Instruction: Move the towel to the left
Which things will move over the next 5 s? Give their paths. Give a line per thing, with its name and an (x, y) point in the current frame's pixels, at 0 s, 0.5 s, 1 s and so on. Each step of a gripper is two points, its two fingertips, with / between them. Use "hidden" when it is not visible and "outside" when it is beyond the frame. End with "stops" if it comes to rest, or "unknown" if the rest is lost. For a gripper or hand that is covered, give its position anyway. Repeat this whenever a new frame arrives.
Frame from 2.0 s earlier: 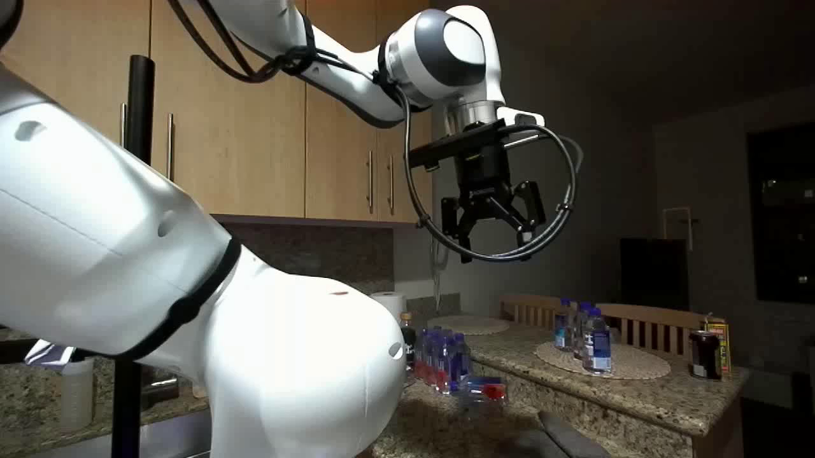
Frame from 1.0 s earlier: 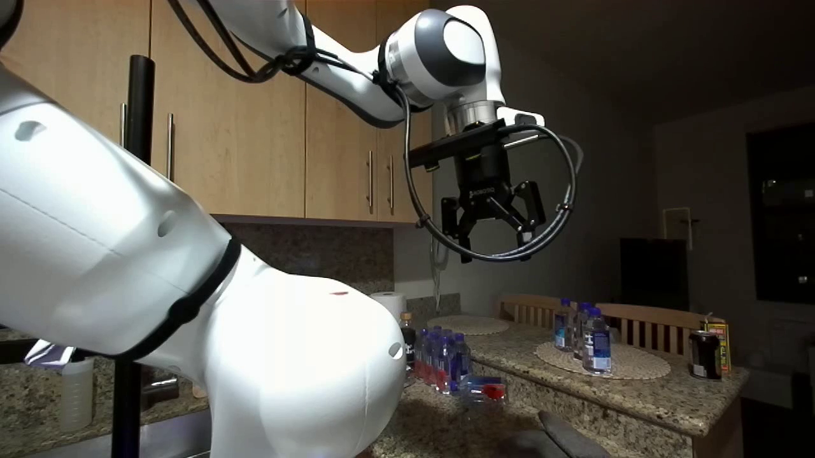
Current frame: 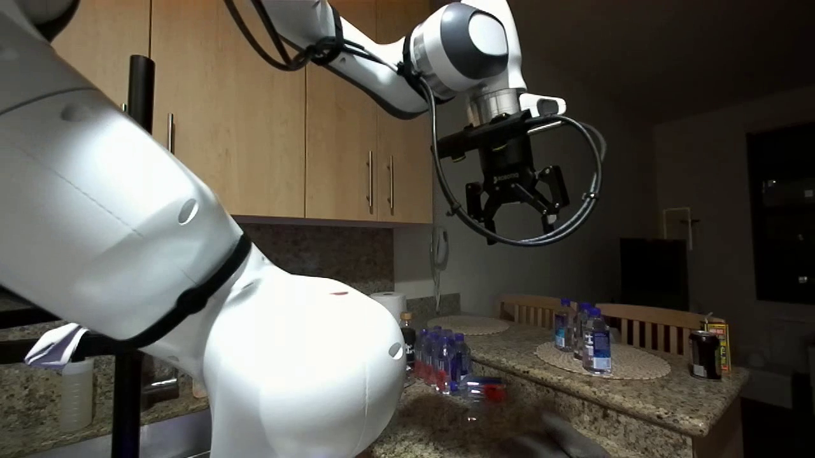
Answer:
gripper: (549, 241)/(496, 244) (591, 254)/(538, 255) (642, 271)/(587, 271) (695, 317)/(632, 313) (708, 335)/(643, 329) (698, 337)/(635, 331) (666, 381)/(606, 372) (680, 432)/(620, 424) outside/(638, 455) outside outside

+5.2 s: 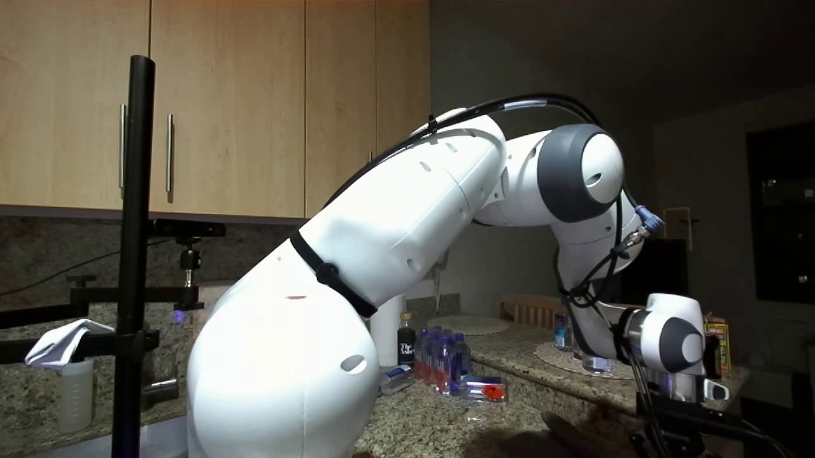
gray towel: (569, 449) (592, 452) (616, 448) (577, 429) (531, 410) (494, 400) (459, 396) (437, 405) (424, 412) (419, 419) (419, 424)
gripper: outside outside (632, 438)/(626, 436) (567, 383)/(561, 382) (517, 350)/(512, 349) (479, 335)/(476, 335) (449, 331)/(446, 331) (420, 342)/(417, 342) (404, 344)/(401, 344) (420, 364)/(418, 363) (431, 392)/(427, 392)

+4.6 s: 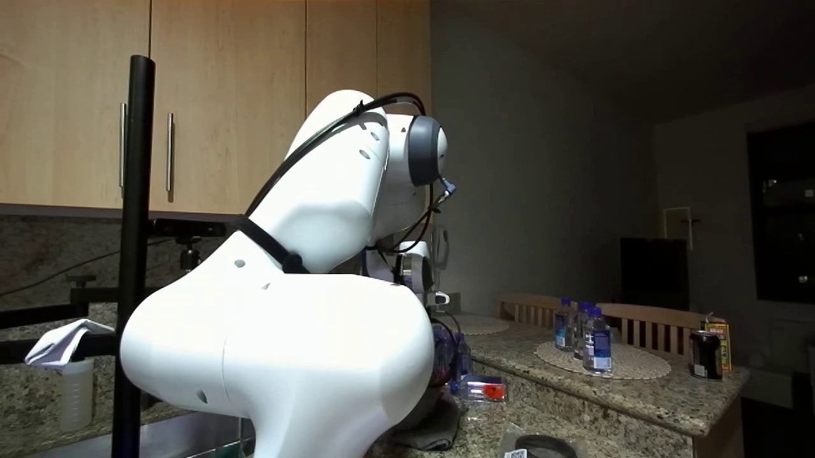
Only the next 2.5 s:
gripper: (422, 370)/(419, 369) (435, 394)/(430, 394) (444, 397)/(424, 395) (438, 393)/(411, 386) (436, 370)/(411, 363) (436, 344)/(410, 339)

